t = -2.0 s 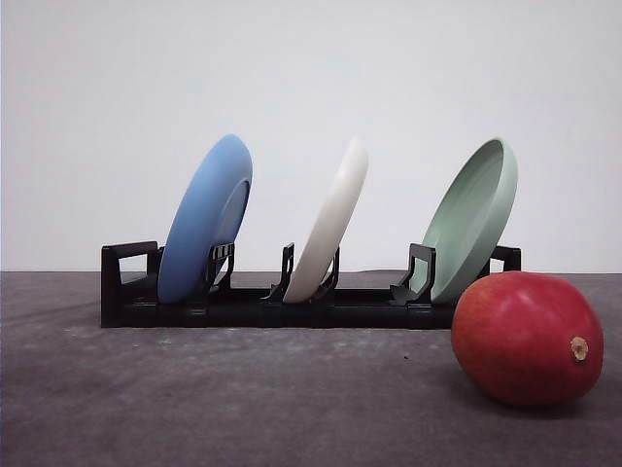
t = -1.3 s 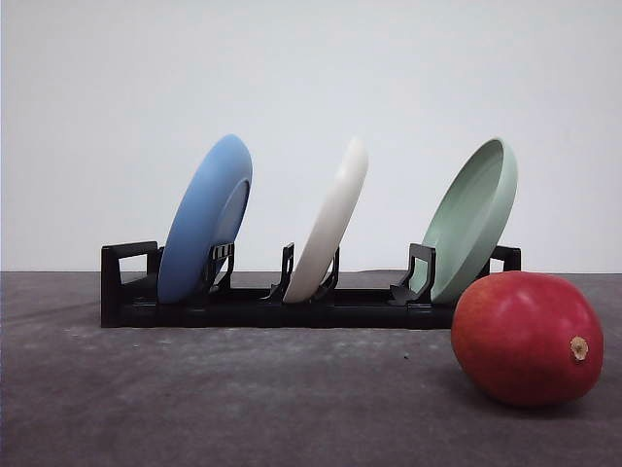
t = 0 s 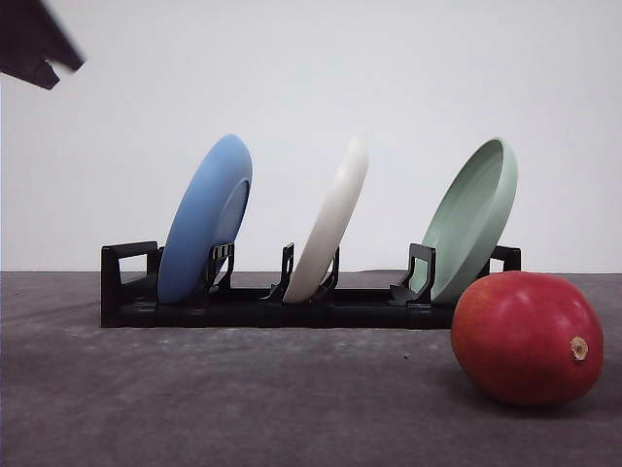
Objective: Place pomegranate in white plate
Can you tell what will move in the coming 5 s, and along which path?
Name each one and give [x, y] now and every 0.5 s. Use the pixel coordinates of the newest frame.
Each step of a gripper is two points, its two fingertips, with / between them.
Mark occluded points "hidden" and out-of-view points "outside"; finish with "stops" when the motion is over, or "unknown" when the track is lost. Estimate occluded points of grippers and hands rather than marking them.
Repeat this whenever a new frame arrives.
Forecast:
white plate: [328, 221] [328, 221] [328, 221] [328, 221] [326, 220] [324, 216] [322, 195] [310, 158] [264, 176] [219, 195] [192, 220]
robot's left gripper: [63, 83]/[91, 59] [150, 34]/[171, 9] [284, 114]/[317, 108] [347, 184]/[384, 183] [366, 203]/[378, 203] [367, 192]/[368, 191] [359, 156]/[360, 155] [352, 84]/[353, 84] outside [282, 30]/[283, 29] [226, 230]/[226, 231]

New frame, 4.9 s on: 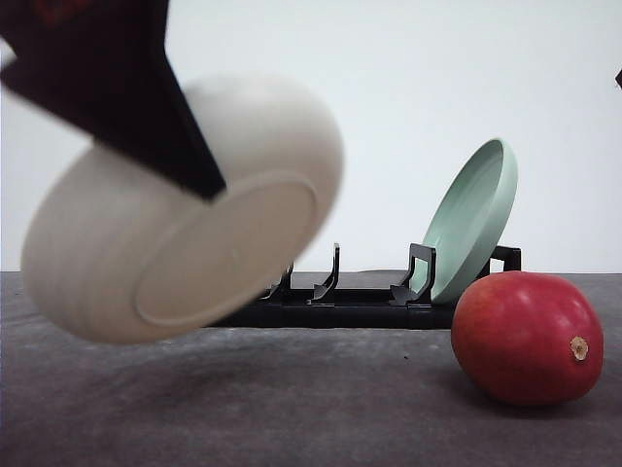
white plate: [183, 209] [255, 286] [259, 348] [256, 369] stops
red pomegranate: [527, 339] [527, 339] [527, 339] [527, 339] [527, 339] [527, 339] [527, 339] [527, 339] [527, 339] [477, 284] [419, 228]
robot's left gripper: [221, 194]/[221, 194] [264, 317]/[264, 319] [268, 316]/[257, 364] [296, 249]/[318, 259] [164, 174]/[200, 161] [43, 106]/[83, 92] outside/[28, 82] outside/[26, 79] outside/[21, 87] stops
robot's right gripper: [614, 79]/outside [614, 79]/outside [614, 79]/outside [614, 79]/outside [614, 79]/outside [614, 79]/outside [595, 74]/outside [527, 213]/[610, 255] [464, 308]/[546, 332] [464, 344]/[533, 363] [349, 242]/[408, 262]

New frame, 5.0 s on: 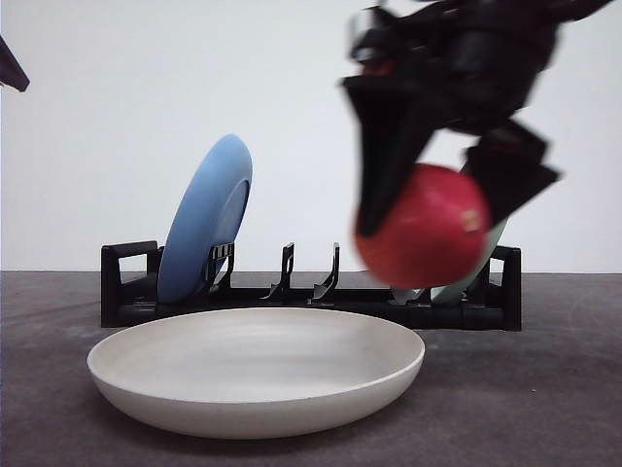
red pomegranate: [423, 226] [364, 263] [306, 300] [271, 321] [266, 321] stops
robot's left gripper: outside/[21, 87] outside/[20, 88] outside/[19, 91] outside/[19, 91] outside/[19, 91] outside/[18, 92] outside/[13, 95] outside outside outside outside
robot's right gripper: [355, 241]/[414, 261] [205, 323]/[273, 334] [200, 341]/[270, 347] [186, 332]/[272, 339] [217, 171]/[289, 196] [410, 195]/[469, 221] [523, 200]/[578, 220] [554, 216]/[556, 217] stops

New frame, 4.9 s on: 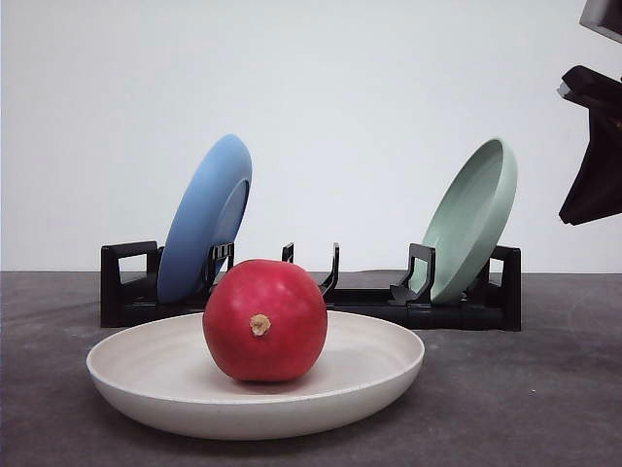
robot's right gripper: [553, 215]/[556, 216] [553, 215]/[556, 216] [553, 215]/[556, 216] outside outside outside stops

